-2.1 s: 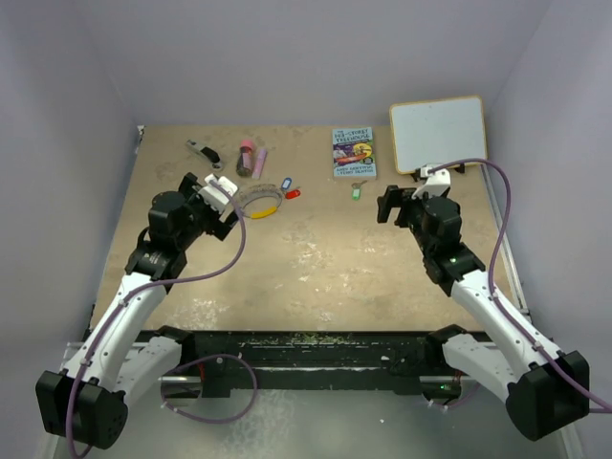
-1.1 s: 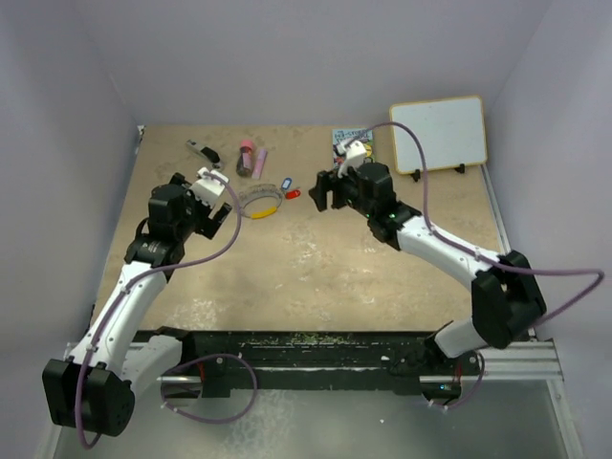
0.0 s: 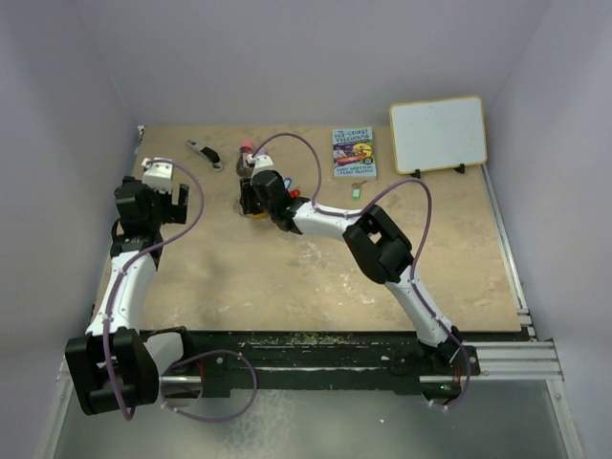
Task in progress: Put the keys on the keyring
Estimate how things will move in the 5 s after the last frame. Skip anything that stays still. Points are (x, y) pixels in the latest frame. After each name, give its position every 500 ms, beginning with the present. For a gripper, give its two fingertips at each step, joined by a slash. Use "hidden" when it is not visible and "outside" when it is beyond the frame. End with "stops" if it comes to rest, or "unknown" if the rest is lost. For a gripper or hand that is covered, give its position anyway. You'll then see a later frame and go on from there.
robot's left gripper: (143, 196)/(179, 202) (144, 197)/(180, 203) (146, 200)/(181, 206) (147, 201)/(182, 207) (148, 204)/(183, 209) (148, 205)/(183, 210) (149, 205)/(183, 210) (152, 206)/(186, 212) (170, 204)/(201, 215) stops
robot's right gripper: (242, 200)/(252, 198) (244, 203)/(251, 201) (243, 207)/(251, 205) (240, 211)/(249, 209) (238, 214)/(247, 211) (235, 214)/(243, 209) (237, 220)/(245, 215) (241, 214)/(241, 214) (247, 219)/(254, 214) (233, 208)/(244, 201) (234, 215)/(244, 208)

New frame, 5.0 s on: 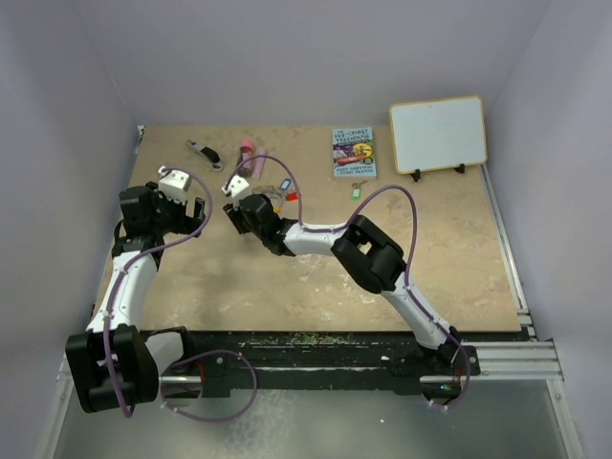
large keyring with yellow grip and tags: (265, 199) (265, 199) (266, 201) (270, 227) (274, 258) (273, 247) (272, 245) (271, 251) (266, 254) (265, 258) (263, 261)
robot's left gripper: (172, 205)/(203, 216) (174, 205)/(204, 217) (176, 207)/(206, 218) (213, 203)/(234, 226) (246, 202)/(260, 230) (243, 180)/(255, 215) (247, 186)/(256, 223) (265, 200)/(268, 239) (271, 211)/(270, 249) (271, 225)/(267, 254) (270, 230)/(267, 252)
robot's right gripper: (234, 215)/(244, 207) (235, 221)/(244, 214) (243, 220)/(244, 219) (267, 241)/(267, 241) (271, 232)/(271, 232) (272, 230)/(272, 230) (275, 224)/(275, 224) (267, 225)/(267, 225) (257, 233)/(257, 233) (258, 234)/(258, 234) (257, 240)/(257, 240)

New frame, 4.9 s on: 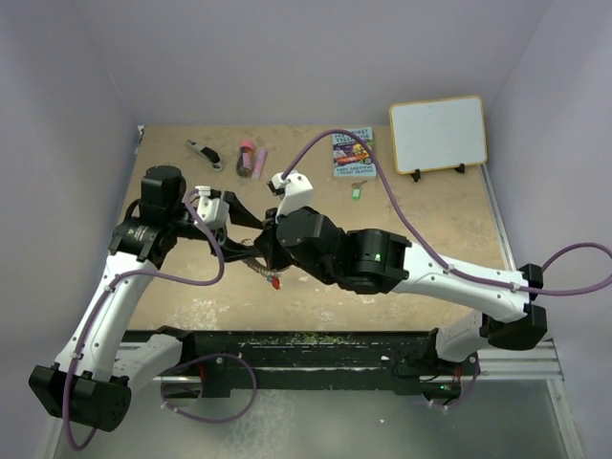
robot's left gripper: (270, 228)/(267, 253) (268, 237)/(265, 254) (268, 239)/(265, 253) (266, 242)/(263, 256) (266, 241)/(263, 255) (265, 245)/(263, 254) (270, 244)/(268, 253) (271, 235)/(270, 243) (269, 236)/(268, 245) stops
robot's right gripper: (257, 240)/(257, 240) (260, 242)/(260, 242) (256, 242)/(256, 242) (256, 245)/(256, 245) (254, 246)/(254, 246) (256, 247)/(256, 247) (263, 253)/(263, 253) (268, 249)/(272, 246) (282, 243)/(287, 239) (290, 251)/(295, 248) (279, 246)/(286, 241)

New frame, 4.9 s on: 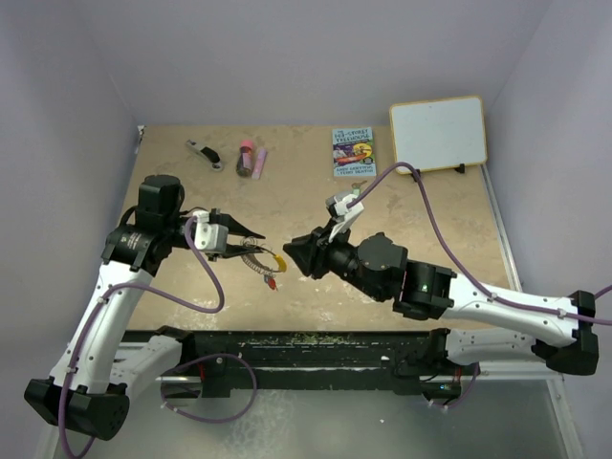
large keyring with yellow grip and tags: (263, 259) (264, 259) (263, 259) (262, 257) (267, 259) (270, 262) (272, 265) (275, 269) (278, 275) (279, 281) (276, 283)
robot's left gripper: (265, 239)/(264, 249) (266, 240)/(264, 249) (266, 240)/(264, 250) (266, 240)/(264, 249) (266, 239)/(265, 248) (267, 230)/(262, 263) (269, 232)/(265, 257) (268, 241)/(264, 261) (264, 251)/(260, 267) stops
robot's right gripper: (284, 245)/(291, 240) (266, 251)/(274, 245) (265, 245)/(276, 237) (265, 246)/(270, 242) (268, 241)/(268, 241) (269, 243)/(269, 243) (264, 253)/(264, 253) (264, 257)/(264, 257) (265, 268)/(265, 268) (265, 273)/(265, 273) (261, 275)/(261, 275)

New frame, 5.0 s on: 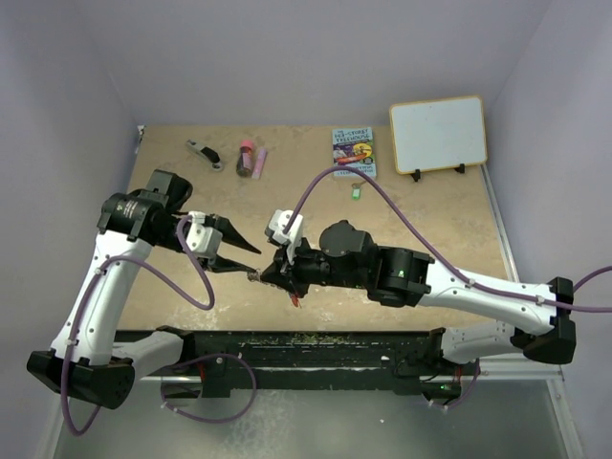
large keyring with yellow grip and tags: (276, 283) (275, 281) (275, 278) (275, 276) (275, 273) (278, 273) (281, 273) (278, 260) (273, 247) (269, 243) (268, 240)
robot's left gripper: (262, 252)/(257, 269) (263, 257)/(258, 273) (264, 261)/(260, 271) (264, 263)/(261, 271) (262, 268)/(262, 269) (263, 268)/(262, 268) (264, 264)/(264, 265) (265, 251)/(265, 251) (264, 238)/(264, 238) (261, 235)/(261, 235) (260, 232)/(260, 232)
robot's right gripper: (262, 275)/(262, 275) (261, 272)/(261, 272) (261, 270)/(261, 270) (261, 271)/(261, 271) (261, 269)/(261, 269) (258, 270)/(260, 266) (272, 259)/(283, 242) (348, 189)/(363, 189) (358, 195)/(368, 194) (358, 177)/(368, 175) (358, 177)/(366, 176)

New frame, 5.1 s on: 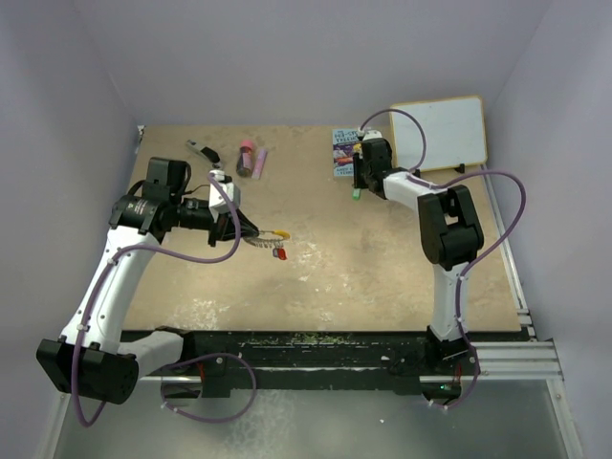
key with green tag: (357, 190) (357, 190) (357, 190) (356, 191) (356, 193) (358, 191) (357, 191) (357, 191) (357, 192) (358, 193) (363, 201)
robot's left gripper: (260, 231)/(260, 232) (260, 230)/(260, 231) (261, 229)/(261, 229) (260, 227)/(260, 227) (261, 226)/(261, 226) (261, 224)/(261, 224) (261, 224)/(261, 224) (261, 224)/(261, 224) (261, 224)/(261, 224) (261, 224)/(261, 224) (260, 219)/(260, 219)
robot's right gripper: (358, 179)/(366, 178) (358, 182)/(365, 181) (357, 183)/(365, 183) (358, 186)/(362, 185) (361, 186)/(361, 186) (369, 180)/(369, 180) (358, 195)/(363, 195) (356, 186)/(365, 187) (361, 191)/(368, 192) (363, 193)/(363, 193) (371, 194)/(371, 194)

